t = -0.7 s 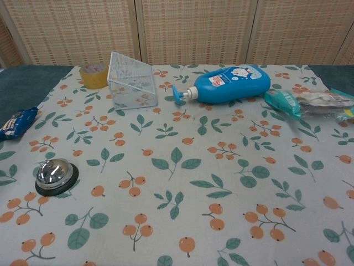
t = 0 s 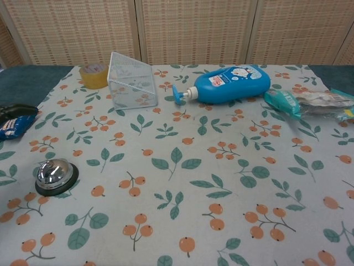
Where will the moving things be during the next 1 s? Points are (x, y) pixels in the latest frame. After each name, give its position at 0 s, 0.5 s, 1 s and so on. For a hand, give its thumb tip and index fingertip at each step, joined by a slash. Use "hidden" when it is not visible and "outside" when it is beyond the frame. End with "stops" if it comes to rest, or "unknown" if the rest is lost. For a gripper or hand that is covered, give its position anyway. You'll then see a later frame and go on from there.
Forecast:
five-fingered robot hand: (0, 139)/(38, 111) (34, 173)/(78, 148) (8, 143)/(44, 116)

